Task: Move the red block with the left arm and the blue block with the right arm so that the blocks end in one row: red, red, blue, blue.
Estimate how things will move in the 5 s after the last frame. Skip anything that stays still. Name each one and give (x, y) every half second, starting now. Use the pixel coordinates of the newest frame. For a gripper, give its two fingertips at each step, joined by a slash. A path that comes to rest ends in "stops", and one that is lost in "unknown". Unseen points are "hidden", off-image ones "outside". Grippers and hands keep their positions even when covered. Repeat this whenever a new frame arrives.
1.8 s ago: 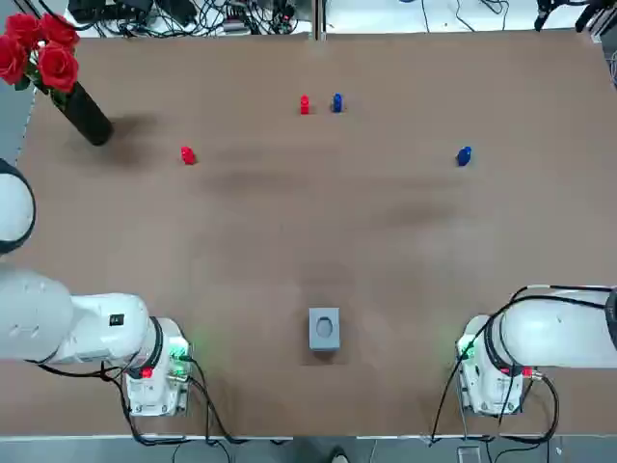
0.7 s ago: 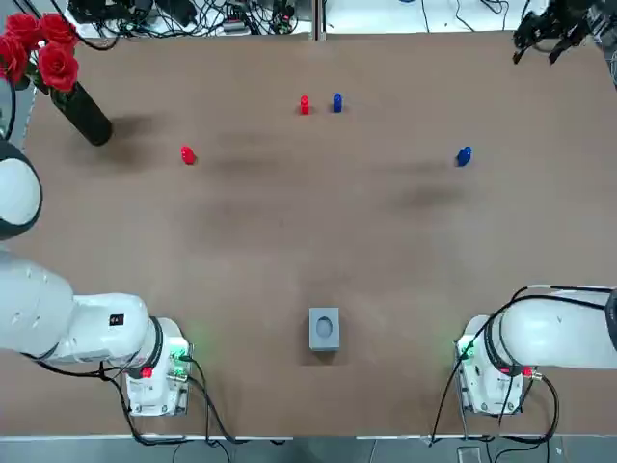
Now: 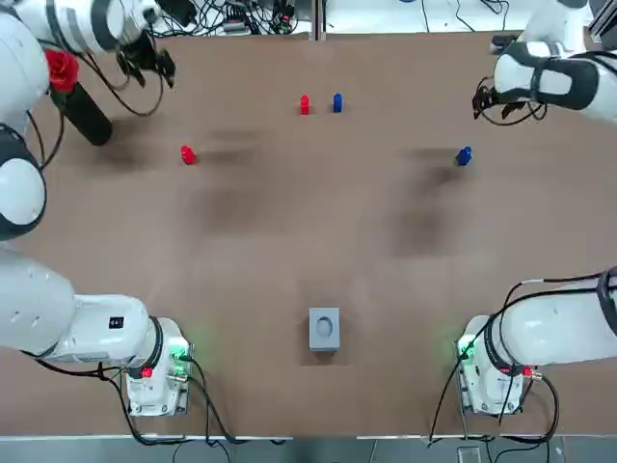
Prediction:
red block: (188, 155) (188, 155) (186, 155) (185, 155) (183, 154) (186, 150) (198, 139) (212, 127) (226, 119) (240, 114) (253, 109)
blue block: (464, 156) (464, 156) (464, 156) (464, 156) (464, 156) (464, 156) (464, 156) (464, 156) (461, 155) (456, 152) (446, 147)
left gripper: (172, 87)/(143, 86) (185, 130)/(160, 129) (188, 149)/(169, 150) (186, 150)/(174, 152) (185, 149)/(176, 151) (189, 144)/(180, 147) (201, 133)/(192, 136) (215, 121)/(207, 124) (229, 113)/(220, 116) (243, 108)/(234, 111) (255, 102)/(247, 105)
right gripper: (475, 119)/(503, 119) (465, 136)/(489, 136) (461, 146)/(482, 145) (460, 152)/(477, 151) (460, 154)/(475, 154) (460, 153)/(474, 154) (460, 153)/(472, 154) (460, 152)/(471, 154) (457, 151)/(469, 153) (452, 148)/(464, 150) (442, 143)/(453, 145)

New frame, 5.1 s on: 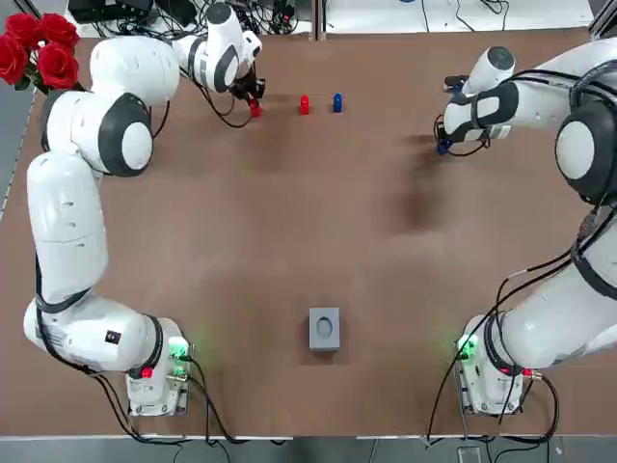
red block: (255, 108) (260, 104) (264, 105) (266, 102) (267, 99) (269, 96) stops
blue block: (443, 146) (431, 141) (418, 135) (407, 129) (391, 121) (383, 116) (380, 112) (378, 108) stops
left gripper: (257, 101)/(249, 104) (264, 98)/(255, 101) (268, 99)/(259, 102) (270, 96)/(261, 99) (272, 93)/(262, 96) (273, 90)/(264, 92) (279, 90)/(263, 90) (278, 83)/(254, 81) (227, 42)/(197, 41) outside outside
right gripper: (440, 142)/(450, 144) (427, 137)/(438, 139) (415, 131)/(425, 133) (403, 125)/(414, 127) (387, 117)/(398, 118) (379, 111)/(390, 113) (376, 107)/(386, 109) (374, 103)/(385, 105) (371, 102)/(382, 104) (369, 104)/(381, 107) (365, 103)/(384, 105)

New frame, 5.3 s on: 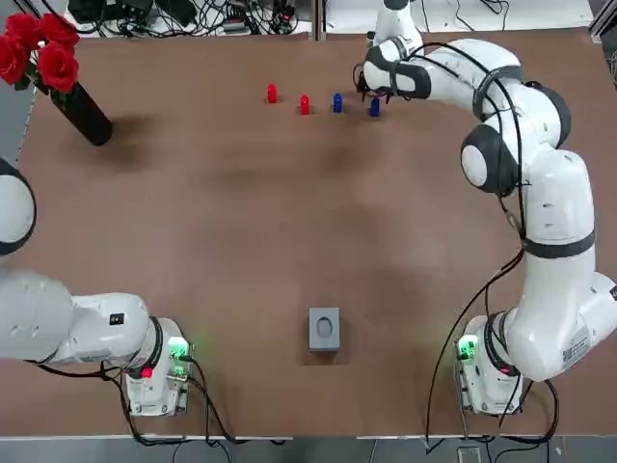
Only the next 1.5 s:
right gripper: (362, 102)/(387, 104) (393, 63)/(420, 68) (457, 32)/(492, 38) (515, 27)/(554, 30)

